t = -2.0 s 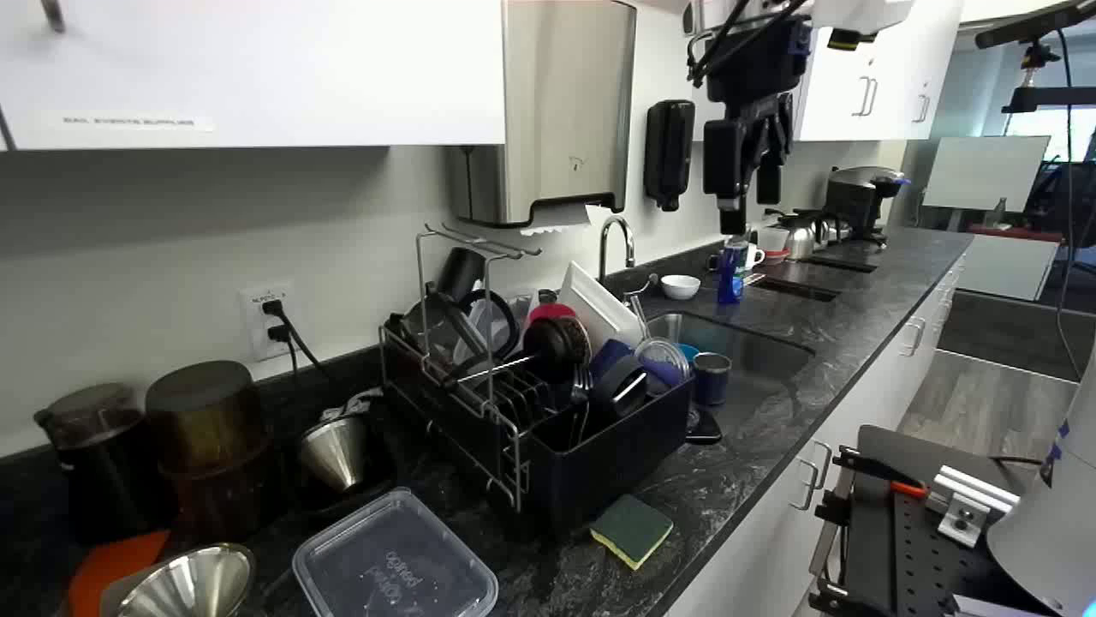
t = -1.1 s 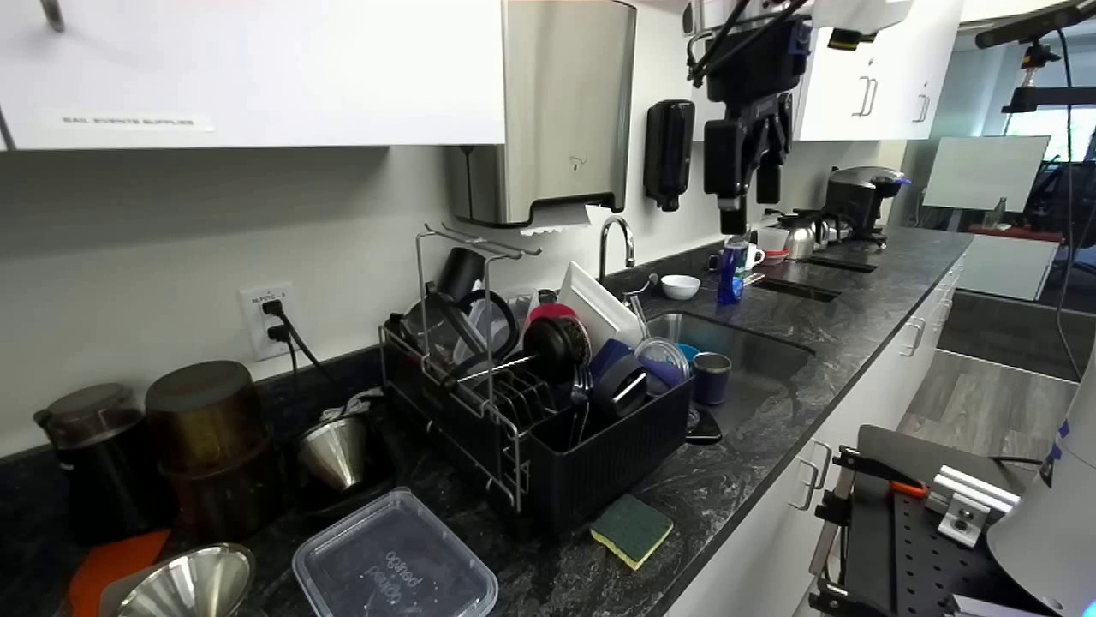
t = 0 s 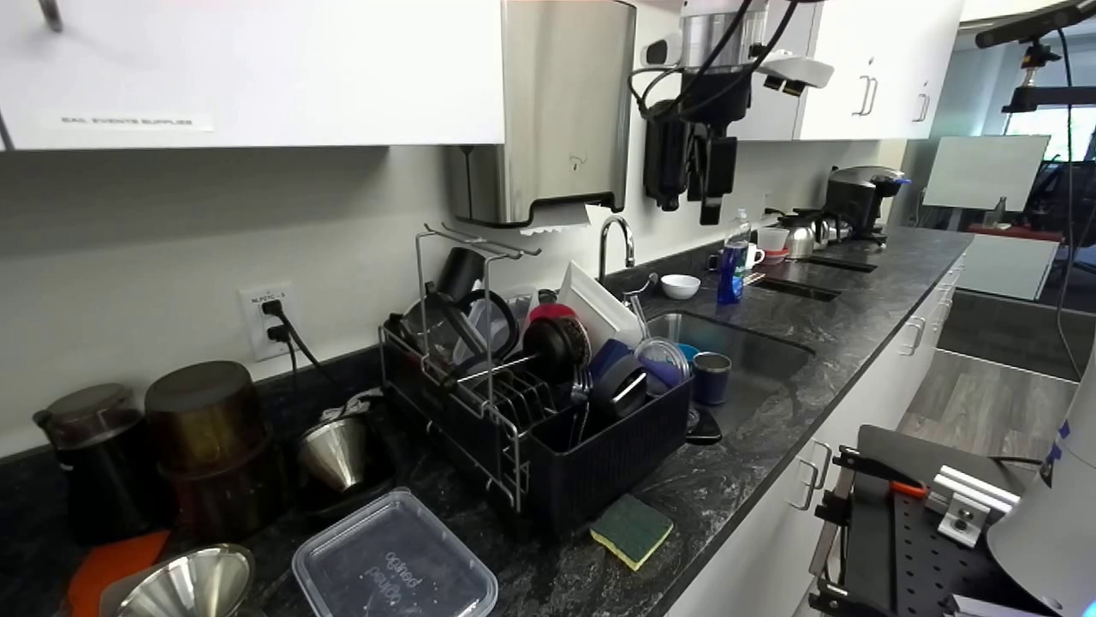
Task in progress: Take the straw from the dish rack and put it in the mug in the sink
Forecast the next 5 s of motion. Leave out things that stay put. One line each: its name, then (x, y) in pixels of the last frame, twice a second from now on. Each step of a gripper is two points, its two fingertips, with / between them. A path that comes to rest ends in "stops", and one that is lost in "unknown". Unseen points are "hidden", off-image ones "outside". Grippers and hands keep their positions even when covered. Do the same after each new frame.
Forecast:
gripper: (692, 200)/(707, 223) (661, 233)/(692, 249) (638, 268)/(678, 281) (637, 267)/(677, 280) (642, 271)/(683, 283) (652, 280)/(698, 289) (645, 282)/(693, 290) (640, 291)/(690, 297) (639, 300)/(692, 303) (637, 301)/(689, 298) (628, 304)/(676, 300)

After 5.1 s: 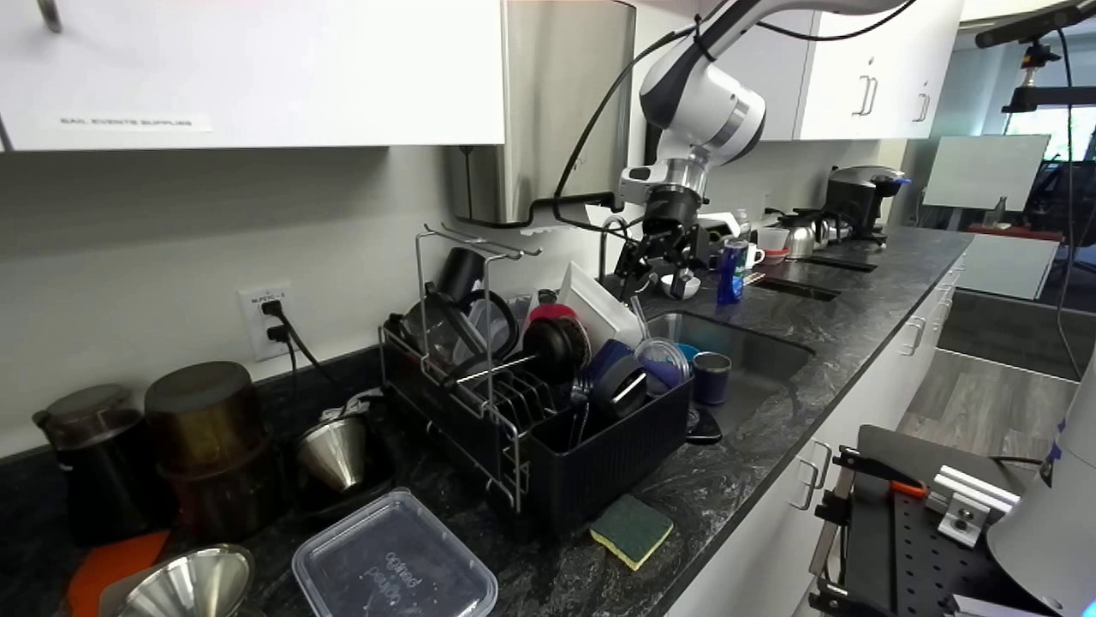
gripper: (629, 304)/(675, 300) (632, 302)/(677, 299) (638, 306)/(687, 300) (634, 310)/(685, 302) (630, 310)/(682, 303) (625, 310)/(678, 303) (616, 311)/(666, 306) (618, 318)/(656, 314) (629, 320)/(640, 319) (632, 320)/(639, 319) (642, 308)/(649, 308)

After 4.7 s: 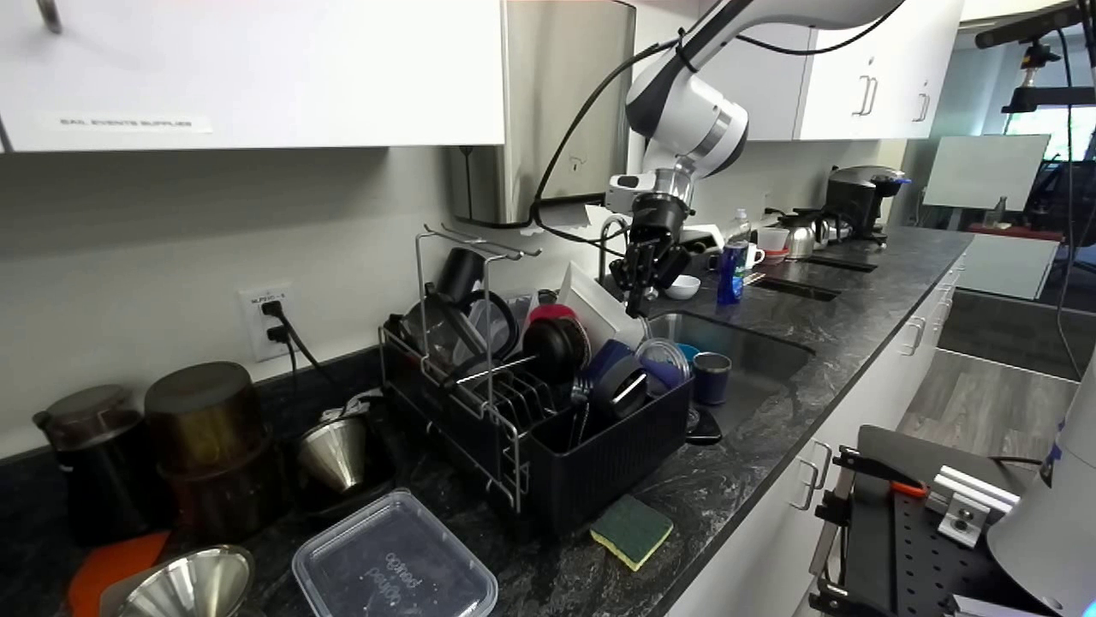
clear straw: (652, 350) (664, 330) (672, 315) (679, 302) (680, 295) (681, 288) (683, 280) (677, 282) (675, 286) stops
round clear plastic lid: (661, 365) (667, 363) (713, 468) (745, 543) hidden hidden hidden hidden hidden hidden hidden
gripper: (634, 318)/(642, 318) (648, 296)/(655, 295) (658, 270)/(666, 269) (666, 254)/(674, 254) (675, 239)/(683, 239) (686, 223)/(694, 224) (689, 218)/(694, 219) (680, 228)/(684, 229) (680, 237)/(683, 237) (682, 243)/(684, 243) (684, 247)/(685, 248)

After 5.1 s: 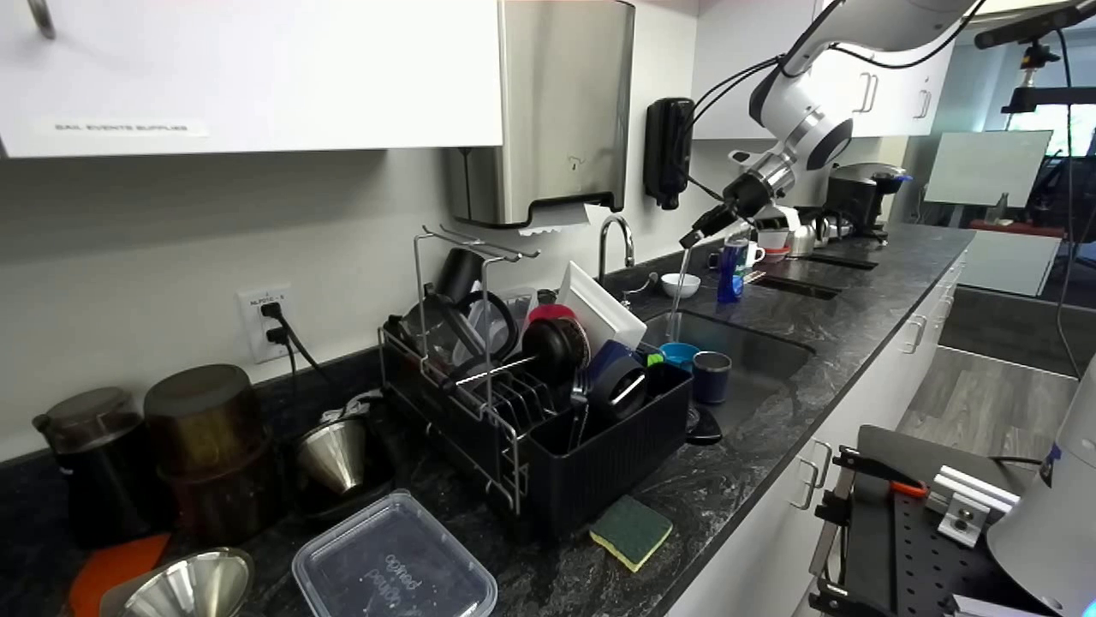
clear straw: (678, 295) (680, 296) (680, 297) (680, 297) (680, 297) (682, 297) (685, 303) (691, 307) (701, 310) (705, 315) (709, 320)
gripper: (684, 248)/(686, 248) (686, 251)/(688, 251) (686, 251)/(687, 251) (686, 251)/(687, 251) (686, 251)/(687, 251) (686, 251)/(687, 251) (689, 266)/(689, 266) (697, 267)/(696, 267) (707, 267)/(705, 267) (707, 275)/(706, 276) (711, 283)/(709, 284)

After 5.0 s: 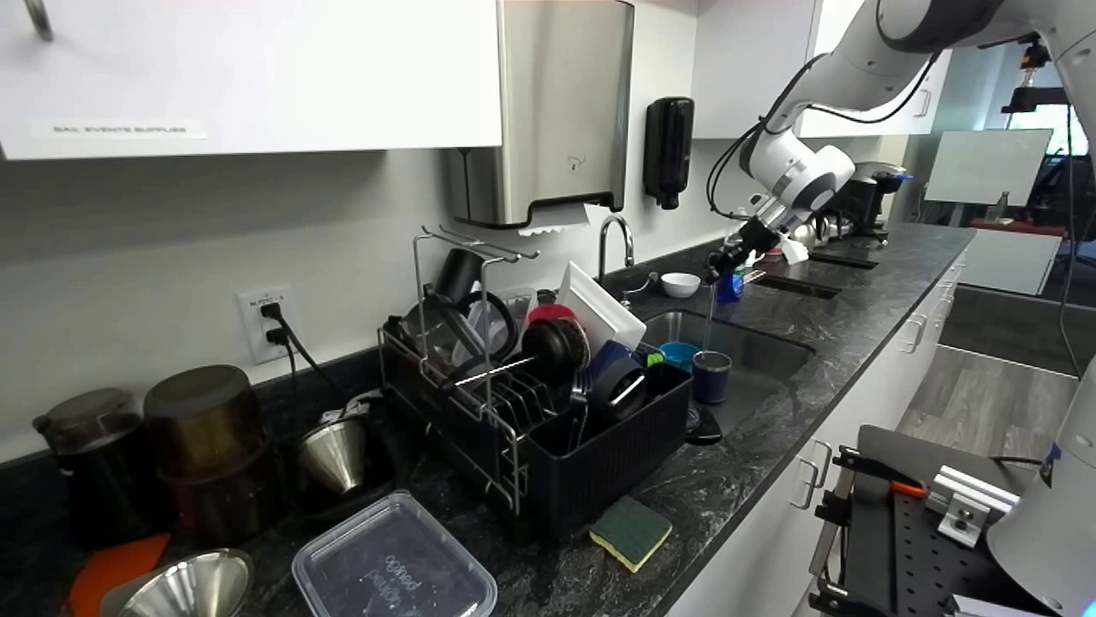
clear straw: (709, 320) (714, 328) (712, 338) (709, 344) (708, 346) (705, 350) stops
gripper: (711, 283)/(709, 284) (716, 288)/(714, 288) (713, 298)/(711, 299) (708, 305)/(707, 306) (708, 305)/(706, 306) (704, 308)/(703, 309) (700, 318)/(698, 319) (699, 320)/(697, 321) (704, 315)/(696, 321) (713, 309)/(702, 319) (727, 303)/(715, 314)

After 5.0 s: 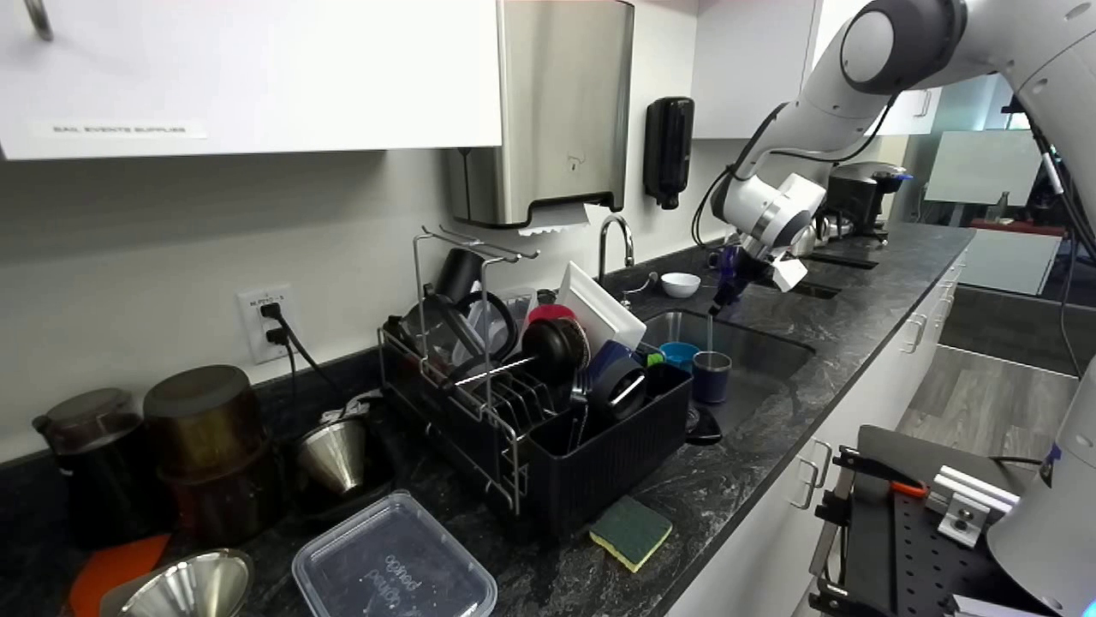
gripper: (727, 303)/(715, 314) (731, 282)/(720, 293) (718, 252)/(711, 261) (716, 257)/(711, 259) (714, 260)/(700, 255) (723, 256)/(705, 254) (737, 263)/(716, 270) (744, 269)/(725, 284) (748, 265)/(737, 286) (761, 269)/(760, 290) (757, 261)/(753, 279)

